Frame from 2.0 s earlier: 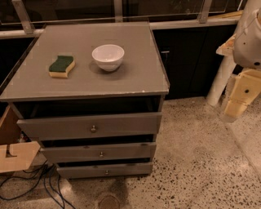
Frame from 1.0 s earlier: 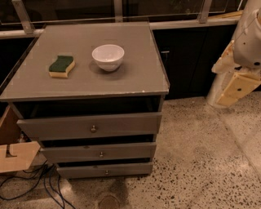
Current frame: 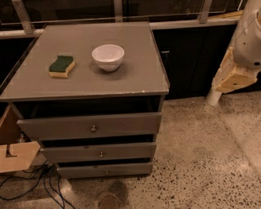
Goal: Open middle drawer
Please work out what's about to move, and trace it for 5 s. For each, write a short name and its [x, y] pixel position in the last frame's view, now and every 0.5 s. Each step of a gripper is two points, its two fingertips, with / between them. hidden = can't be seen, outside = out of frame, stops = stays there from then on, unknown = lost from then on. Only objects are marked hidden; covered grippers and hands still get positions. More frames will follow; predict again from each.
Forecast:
robot gripper: [213, 85]/[217, 90] [208, 93]/[211, 97] [195, 109]/[197, 115] [178, 131]/[179, 137] [171, 138]/[172, 145] [156, 154]/[155, 160] [140, 162]/[139, 167] [139, 162]/[138, 168] [136, 165]/[134, 171] [122, 162]/[120, 168] [116, 160]/[114, 165]

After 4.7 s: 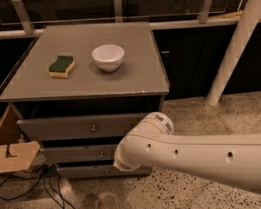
robot gripper: [116, 160]/[114, 165] [116, 160]/[115, 165] [116, 158]/[115, 164] [117, 156]/[115, 161] [117, 153]/[116, 159] [118, 151]/[117, 156] [120, 151]/[119, 156] [120, 151]/[120, 156] [122, 145]/[117, 165] [124, 139]/[115, 174] [123, 138]/[115, 172]

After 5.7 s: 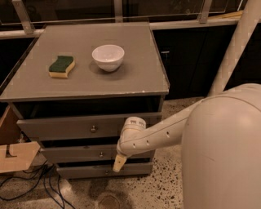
robot gripper: [122, 137]/[116, 171] [123, 138]/[117, 172] [123, 138]/[119, 173] [122, 141]/[119, 175] [121, 143]/[118, 177] [119, 143]/[117, 178] [115, 144]/[114, 179] [112, 142]/[111, 176] [112, 144]/[112, 168] [112, 148]/[113, 160] [113, 151]/[113, 157]

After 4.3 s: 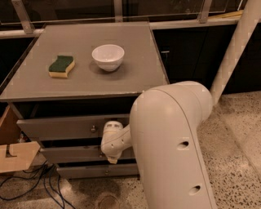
grey wooden drawer with knob: [99, 149] [99, 152] [99, 153] [99, 154] [98, 155] [98, 156] [98, 157] [98, 158] stops
robot gripper: [112, 147]/[113, 162] [112, 150]/[113, 158] [113, 153]/[113, 158] [113, 154]/[114, 159] [113, 156]/[114, 162] [114, 159]/[114, 164] [114, 160]/[114, 166] [114, 162]/[115, 168] [115, 163]/[116, 169] [116, 164]/[116, 170] [117, 166]/[117, 171]

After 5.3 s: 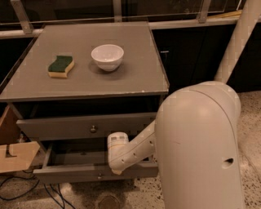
robot gripper: [117, 167]/[117, 172] [118, 167]/[118, 172] [119, 168]/[119, 173] [119, 168]/[119, 173] [119, 168]/[119, 173] [119, 164]/[118, 177] [120, 153]/[115, 189] [122, 156]/[118, 188] [124, 158]/[122, 186] [125, 162]/[124, 184] [126, 167]/[126, 180]

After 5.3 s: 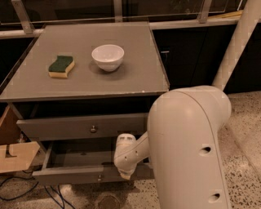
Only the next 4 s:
robot gripper: [126, 170]/[127, 178] [127, 172]/[127, 179] [127, 173]/[128, 181] [127, 175]/[128, 182] [127, 176]/[128, 183] [128, 176]/[129, 184] [128, 178]/[129, 185] stops

